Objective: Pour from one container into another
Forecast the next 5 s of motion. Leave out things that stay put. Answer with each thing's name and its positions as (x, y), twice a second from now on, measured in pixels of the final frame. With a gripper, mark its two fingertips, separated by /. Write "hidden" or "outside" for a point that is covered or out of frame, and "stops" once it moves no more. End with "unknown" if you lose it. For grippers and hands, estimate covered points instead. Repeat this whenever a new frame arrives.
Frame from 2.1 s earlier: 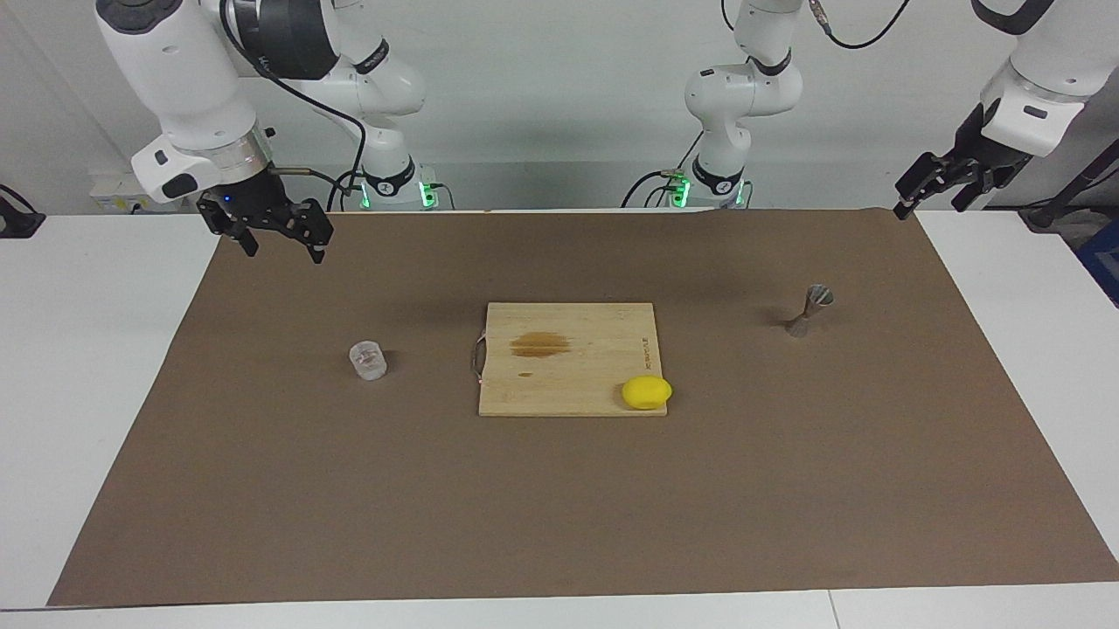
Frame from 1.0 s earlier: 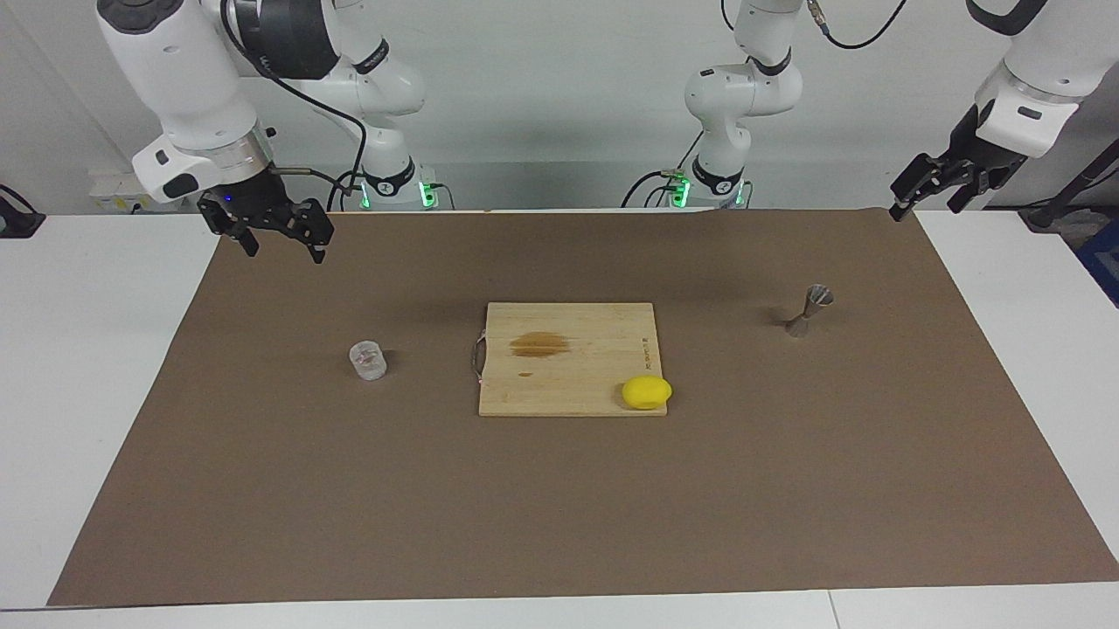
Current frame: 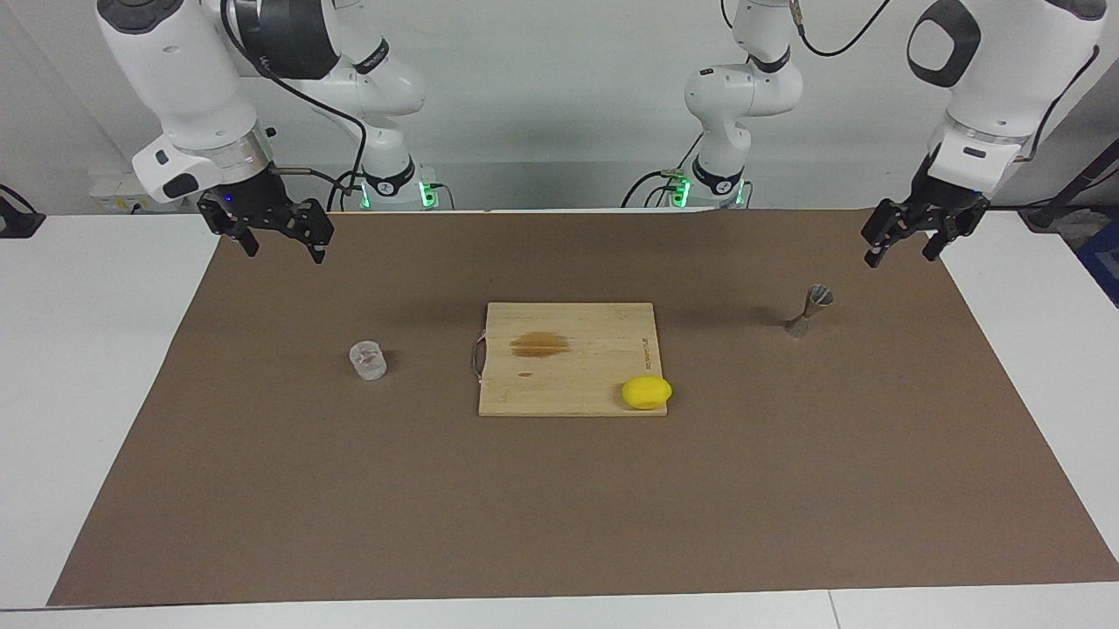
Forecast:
robot's left gripper: (869, 264)/(922, 259) (821, 256)/(876, 254) (769, 250)/(826, 254) (769, 243)/(823, 247) (840, 242)/(887, 258) (875, 260)/(909, 295) (878, 267)/(896, 311) (853, 272)/(865, 317) (833, 269)/(847, 310) (816, 273)/(830, 313) (810, 275)/(823, 314)

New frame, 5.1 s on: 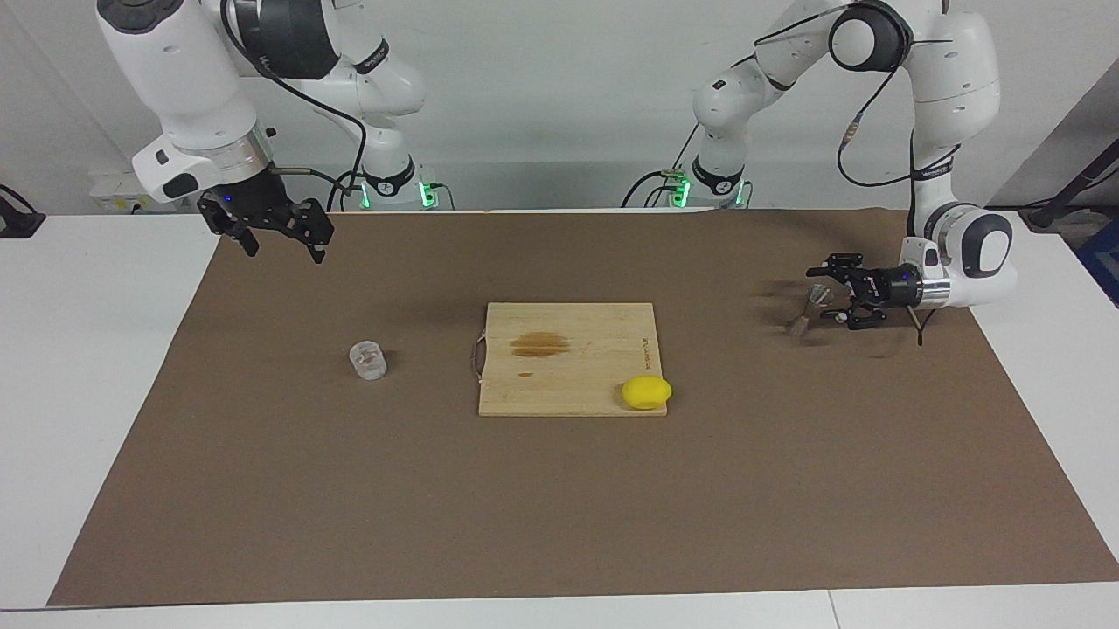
metal jigger: (809, 311) (809, 311) (808, 313) (765, 318) (701, 324) (619, 320) (530, 315) (528, 320) stops
robot's left gripper: (810, 275)/(823, 313) (810, 285)/(822, 315) (810, 292)/(819, 312) (788, 299)/(797, 320) (697, 302)/(702, 324) (610, 297)/(615, 321) (520, 294)/(526, 317) (520, 299)/(527, 319) (524, 307)/(532, 326) (527, 297)/(541, 333) (592, 298)/(607, 333)
robot's right gripper: (256, 251)/(318, 258) (256, 251)/(318, 258) (256, 251)/(318, 258) (256, 251)/(317, 258) (256, 251)/(317, 258) (256, 251)/(317, 258) (256, 251)/(317, 258) (252, 252)/(314, 259) (252, 264)/(309, 278) (272, 293)/(300, 326) (303, 331)/(305, 372)

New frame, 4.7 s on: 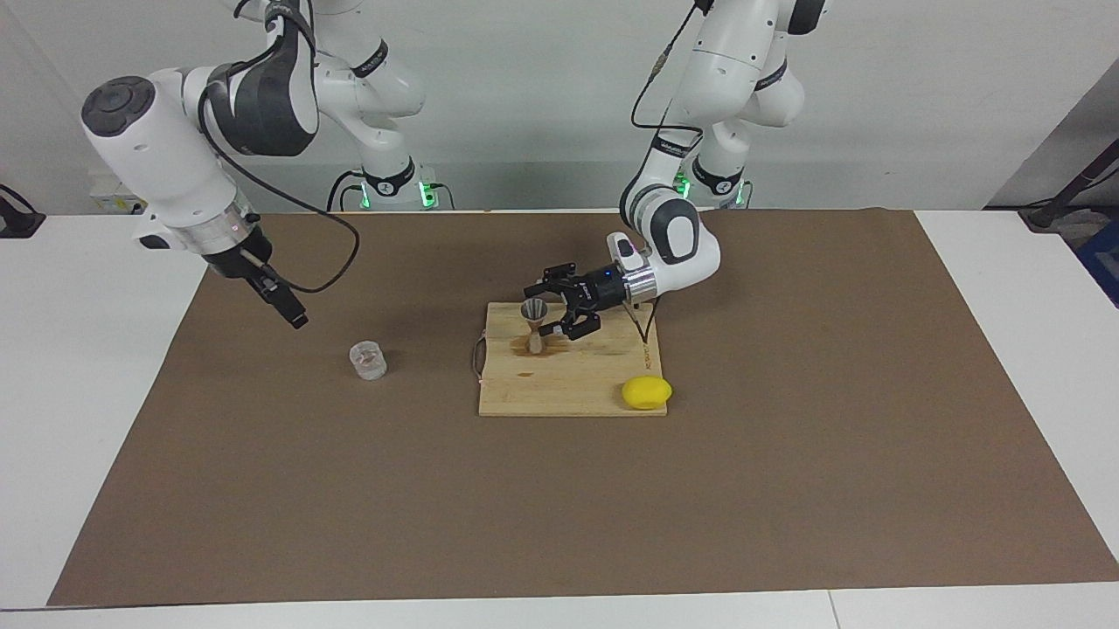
small clear glass: (367, 360) (367, 360) (367, 360) (367, 360) (367, 360) (368, 360) (372, 357) (403, 346) (441, 334) (481, 320) (495, 313)
robot's left gripper: (544, 300)/(560, 336) (638, 292)/(652, 326) (767, 268)/(776, 305) (863, 254)/(873, 298) (901, 222)/(924, 269) (890, 207)/(933, 247) (873, 213)/(927, 236) (874, 210)/(931, 225) (888, 208)/(945, 221) (883, 217)/(940, 223) (878, 222)/(934, 225)
robot's right gripper: (281, 310)/(293, 349) (323, 337)/(318, 378) (346, 339)/(333, 378) (361, 339)/(348, 375) (372, 341)/(358, 377) (378, 345)/(366, 376) (374, 352)/(366, 373) (399, 343)/(392, 364) (439, 331)/(437, 352) (480, 314)/(483, 335) (488, 308)/(497, 328)

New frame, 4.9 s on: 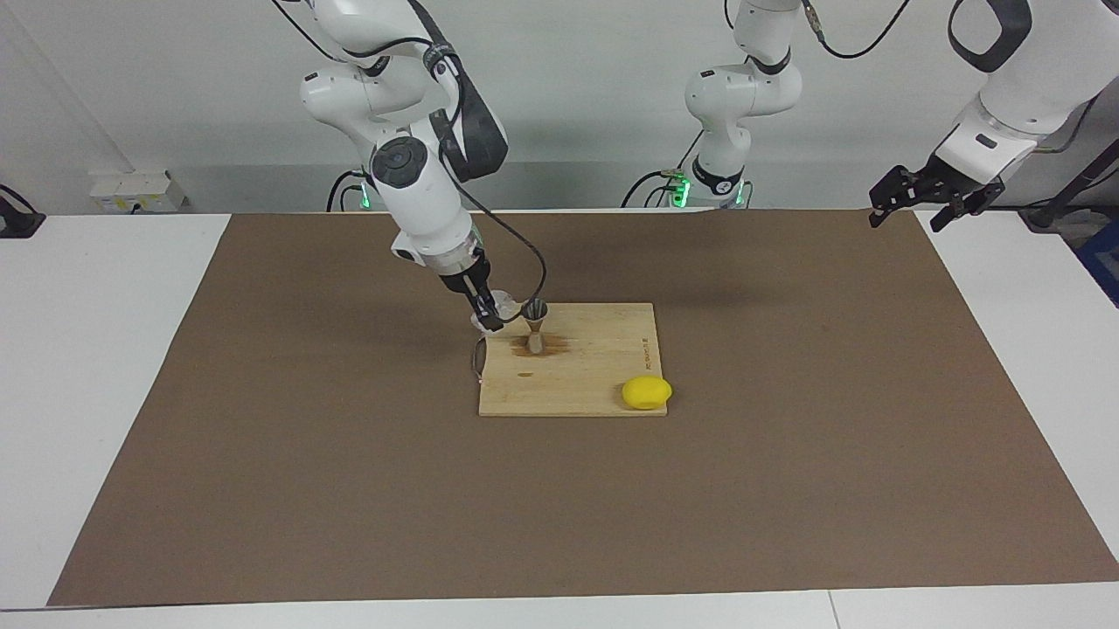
small clear glass: (495, 313) (494, 313) (506, 313) (509, 314) (512, 314) (509, 314) (510, 314) (508, 313) (504, 313) (504, 314) (467, 330)
robot's right gripper: (488, 308)/(496, 328) (489, 309)/(497, 329) (503, 307)/(510, 327) (504, 308)/(512, 327) (508, 308)/(516, 326) (506, 309)/(515, 327) (508, 308)/(517, 326) (505, 309)/(515, 326) (503, 308)/(513, 325) (505, 306)/(508, 326) (464, 325)/(461, 348)

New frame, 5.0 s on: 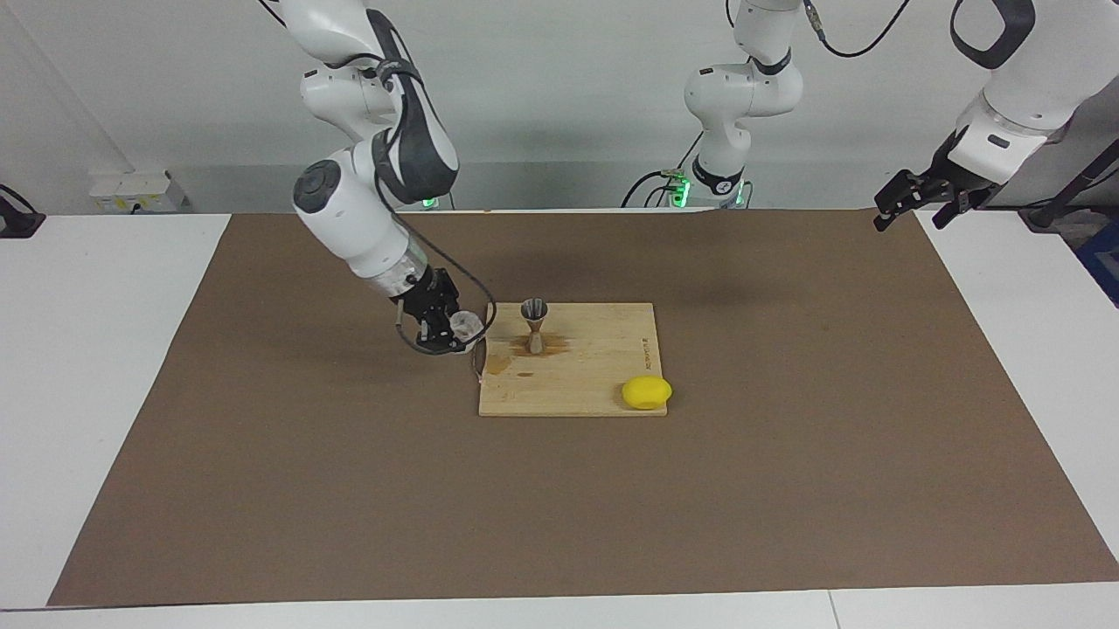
small clear glass: (467, 330) (414, 343) (373, 361) stops
robot's left gripper: (883, 226)/(937, 223) (883, 226)/(937, 223) (883, 226)/(936, 223) (868, 227)/(923, 225) (845, 229)/(901, 228) stops
robot's right gripper: (464, 325)/(461, 348) (399, 344)/(395, 367) (374, 356)/(369, 378) (381, 351)/(375, 376) (366, 329)/(354, 370) (343, 301)/(357, 332) (327, 285)/(376, 297) (282, 256)/(340, 267) (268, 243)/(326, 256) (276, 244)/(333, 256) (276, 250)/(334, 260)

